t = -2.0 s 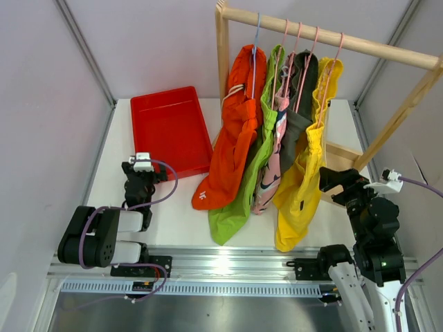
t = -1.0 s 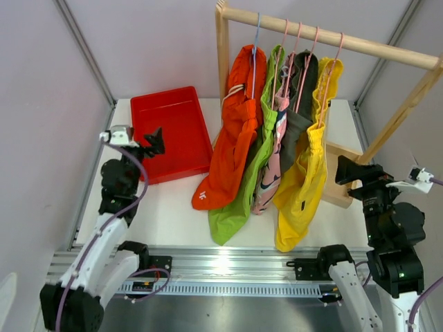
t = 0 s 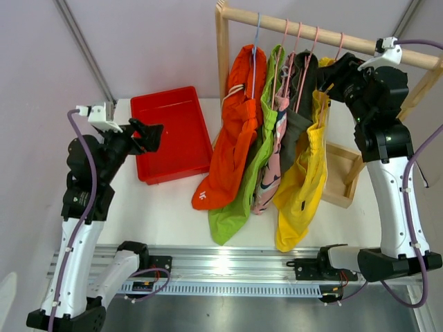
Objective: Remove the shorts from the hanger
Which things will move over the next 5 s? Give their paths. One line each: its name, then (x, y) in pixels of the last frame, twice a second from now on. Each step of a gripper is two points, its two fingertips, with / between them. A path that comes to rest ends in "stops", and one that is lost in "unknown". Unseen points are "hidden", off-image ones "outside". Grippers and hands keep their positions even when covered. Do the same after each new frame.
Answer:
yellow shorts: (307, 169) (307, 167) (309, 161) (319, 150) (320, 149) (321, 151) (319, 156) (311, 181) (289, 208) (234, 219) (178, 193)
dark olive shorts: (293, 121) (293, 121) (293, 121) (296, 122) (296, 122) (296, 122) (296, 122) (296, 122) (294, 122) (287, 126) (285, 128)
pink patterned shorts: (275, 142) (275, 142) (275, 142) (275, 142) (275, 142) (275, 142) (275, 142) (275, 142) (275, 139) (263, 131) (251, 143)
lime green shorts: (251, 158) (251, 158) (251, 158) (251, 158) (251, 158) (251, 158) (251, 158) (251, 158) (251, 156) (251, 134) (248, 127)
orange shorts: (234, 133) (234, 133) (234, 133) (234, 133) (234, 133) (234, 133) (234, 133) (234, 133) (234, 133) (233, 125) (231, 123)
pink wire hanger: (330, 77) (330, 74) (333, 68) (354, 77) (354, 79) (358, 89) (355, 119) (361, 151) (367, 108) (379, 99) (376, 109)
robot's left gripper: (137, 125)/(162, 125) (144, 135)/(168, 134) (187, 117)/(211, 128) (283, 156)/(301, 184) (314, 171)/(331, 197) (319, 194)/(319, 194) (299, 232)/(299, 232) (327, 164)/(327, 164) (269, 226)/(269, 226) (195, 176)/(195, 176) (135, 114)/(135, 114)
robot's right gripper: (318, 70)/(333, 75) (314, 85)/(314, 85) (323, 73)/(324, 73) (344, 81)/(344, 81) (342, 84)/(342, 84) (347, 88)/(347, 88) (349, 104)/(349, 104) (351, 143)/(351, 143) (367, 88)/(367, 88) (379, 92)/(379, 93) (371, 101)/(371, 101)

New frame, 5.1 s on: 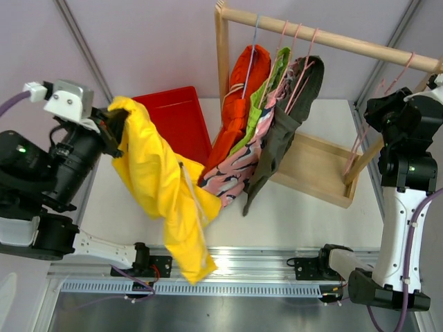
yellow shorts: (169, 188) (141, 156) (167, 132) (168, 128) (172, 138) stops
dark olive shorts: (284, 129) (290, 128) (290, 127) (290, 127) (290, 127) (290, 127) (291, 126) (297, 123) (315, 131) (323, 135) (324, 137)
pink patterned shorts: (249, 145) (266, 148) (266, 151) (266, 152) (266, 152) (266, 152) (267, 152) (274, 151) (281, 150) stops
lime green shorts: (247, 127) (246, 153) (248, 154) stops
pink wire hanger: (375, 111) (381, 98) (378, 103) (381, 104) (381, 107) (386, 107) (380, 105) (376, 103) (377, 106) stops
pink wire hanger: (302, 72) (305, 71) (305, 71) (305, 71) (305, 71) (305, 71) (305, 70) (307, 69) (335, 69) (347, 72) (347, 75)
robot's left gripper: (127, 106)/(127, 106) (125, 77)/(125, 77) (126, 39)/(126, 39) (129, 29)/(129, 29) (136, 75)/(162, 71) (130, 120)/(158, 118) (136, 140)/(163, 138) (141, 143)/(168, 142) (212, 130)/(235, 150) (288, 161)/(304, 190) (315, 161)/(329, 190)
robot's right gripper: (370, 101)/(372, 103) (347, 108)/(369, 126) (351, 120)/(376, 137) (356, 128)/(382, 143) (335, 99)/(358, 99) (290, 79)/(307, 84) (290, 84)/(301, 87) (297, 85)/(297, 85) (327, 78)/(328, 78) (337, 90)/(337, 90) (333, 93)/(333, 93)

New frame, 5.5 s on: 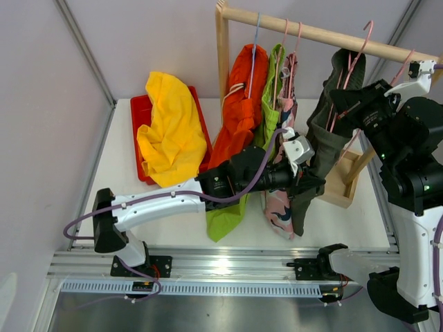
dark olive shorts: (325, 138) (319, 152) (312, 167) (292, 185) (233, 194) (183, 191) (165, 123) (167, 111) (173, 116) stops
pink patterned shorts: (283, 152) (282, 152) (281, 151) (279, 149) (276, 148) (274, 147) (273, 149) (275, 149) stops
lime green shorts: (250, 156) (250, 156) (250, 156) (250, 155) (252, 151) (253, 148) (251, 147) (250, 151) stops
pink wire hanger: (375, 108) (375, 108) (376, 109) (376, 109) (375, 109) (375, 111) (388, 107) (385, 107) (386, 114) (391, 107) (376, 103)
pink wire hanger: (347, 77) (353, 96) (360, 118) (366, 125) (358, 114) (352, 105) (341, 87) (353, 102) (334, 93) (342, 95) (337, 94)
robot's left gripper: (324, 181)/(325, 181) (303, 221)/(303, 222) (318, 201)/(318, 201) (298, 178)/(298, 178) (231, 202)/(231, 202) (177, 139)/(177, 139) (136, 47)/(136, 47) (141, 60)/(169, 61) (144, 107)/(172, 108) (147, 137)/(173, 139) (149, 138)/(176, 140)
robot's right gripper: (334, 91)/(334, 91) (333, 100)/(333, 100) (341, 121)/(341, 121) (371, 106)/(371, 106) (344, 84)/(344, 84) (347, 105)/(348, 106) (329, 122)/(352, 136) (330, 122)/(353, 133) (319, 73)/(340, 79) (277, 76)/(296, 83) (286, 82)/(289, 83)

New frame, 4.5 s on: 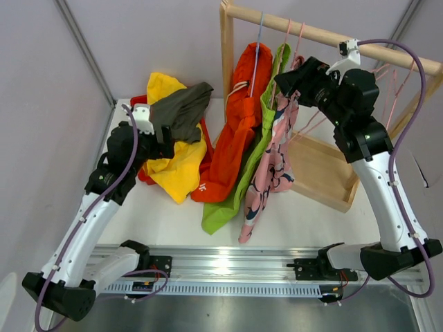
pink patterned shorts: (274, 151) (277, 149) (285, 143) (303, 141) (309, 140) (309, 144) (308, 146) (299, 156) (290, 166) (264, 187) (187, 207)
lime green shorts: (250, 151) (250, 151) (253, 151) (253, 151) (253, 151) (253, 151) (253, 151) (252, 149) (252, 147) (249, 144) (251, 129)
orange shorts: (235, 129) (235, 129) (235, 129) (235, 129) (235, 129) (235, 129) (235, 129) (235, 129) (235, 129) (234, 127) (232, 114)
pink wire hanger: (391, 107) (377, 103) (395, 105) (383, 111) stops
pink wire hanger: (293, 63) (295, 63) (305, 61) (334, 64) (338, 68) (340, 72) (337, 86) (336, 89) (335, 92) (322, 85) (330, 95)
robot's left gripper: (147, 137)/(174, 139) (150, 138)/(176, 140) (186, 140)/(211, 152) (264, 155)/(281, 183) (311, 174)/(325, 206) (330, 189)/(330, 189) (297, 236)/(297, 236) (297, 189)/(297, 189) (291, 135)/(291, 135) (219, 182)/(219, 182) (164, 138)/(164, 138)
robot's right gripper: (277, 76)/(296, 83) (287, 82)/(289, 82) (301, 82)/(301, 82) (332, 80)/(332, 80) (335, 84)/(335, 84) (337, 86)/(337, 86) (334, 90)/(334, 90) (340, 109)/(340, 109) (334, 116)/(334, 116) (318, 86)/(318, 86) (317, 99)/(328, 108)

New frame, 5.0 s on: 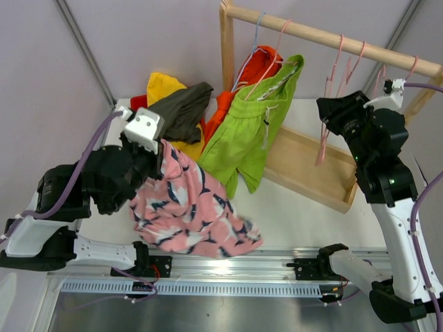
pink patterned shorts: (188, 207) (172, 166) (161, 124) (176, 135) stops
lime green shorts: (251, 129) (248, 135) (245, 142) (245, 142) (245, 142) (255, 142) (273, 142) (282, 144) (285, 148) (276, 154) (268, 158)
orange shorts: (232, 114) (234, 113) (237, 113) (238, 113) (238, 113) (240, 116) (242, 124) stops
pink wire hanger: (330, 95) (329, 92) (327, 89) (323, 93) (317, 88) (318, 88) (323, 92) (327, 93) (329, 93) (328, 93) (324, 93)
pink wire hanger: (274, 65) (275, 65) (276, 65) (276, 65) (276, 65) (286, 64) (305, 63) (315, 69) (318, 80) (318, 93) (319, 104)
robot's left gripper: (166, 142)/(166, 142) (141, 74)/(141, 74) (134, 35)/(134, 35) (159, 105)/(182, 104) (144, 134)/(171, 138) (152, 140)/(177, 144) (208, 131)/(230, 153) (273, 158)/(288, 184) (296, 174)/(296, 174) (262, 226)/(262, 226) (272, 170)/(272, 170)
robot's right gripper: (320, 99)/(326, 104) (317, 113)/(336, 127) (313, 123)/(333, 133) (282, 84)/(300, 85) (258, 78)/(275, 82) (266, 78)/(266, 78) (297, 75)/(297, 75) (305, 80)/(305, 80) (309, 86)/(309, 86) (313, 92)/(313, 92) (315, 114)/(315, 114)

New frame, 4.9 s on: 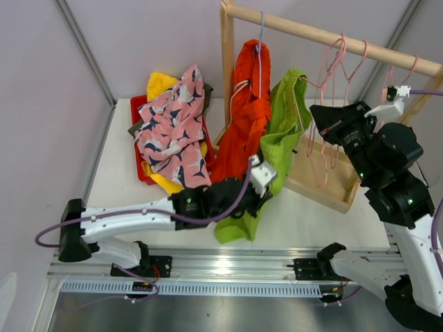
lime green shorts: (269, 156) (266, 165) (221, 182) (186, 168) (165, 141) (169, 140) (177, 149) (179, 152) stops
orange shorts: (242, 127) (239, 122) (239, 117) (238, 108) (238, 107) (242, 108) (248, 108) (249, 108) (249, 108) (249, 108) (254, 104)
pink wire hanger: (344, 98) (344, 98) (345, 98) (345, 97) (347, 95) (347, 94) (349, 94) (350, 94) (347, 93) (340, 90) (339, 89)
pink wire hanger: (324, 93) (324, 93) (327, 93) (327, 92) (329, 89) (330, 87) (334, 88) (329, 89) (325, 88) (319, 85) (318, 84)
pink wire hanger: (320, 105) (317, 99) (310, 88) (310, 90) (318, 80) (317, 81) (322, 85) (316, 85) (309, 83) stops
blue wire hanger: (260, 55) (254, 52) (251, 52) (249, 51) (249, 49) (251, 48) (252, 48) (253, 48) stops
robot's left gripper: (271, 194)/(271, 194) (256, 150)/(256, 150) (192, 178)/(192, 178) (145, 120)/(145, 120) (112, 68)/(112, 68) (119, 44)/(119, 44) (148, 89)/(170, 85) (118, 86)/(146, 82) (138, 146)/(163, 145) (142, 157)/(166, 156) (143, 156)/(166, 156)
robot's right gripper: (314, 106)/(314, 106) (319, 110)/(319, 110) (294, 81)/(294, 81) (305, 94)/(305, 94) (309, 87)/(309, 87) (312, 80)/(312, 80) (305, 84)/(322, 98) (288, 67)/(305, 77) (223, 62)/(245, 69) (217, 50)/(233, 56) (229, 58)/(230, 58)

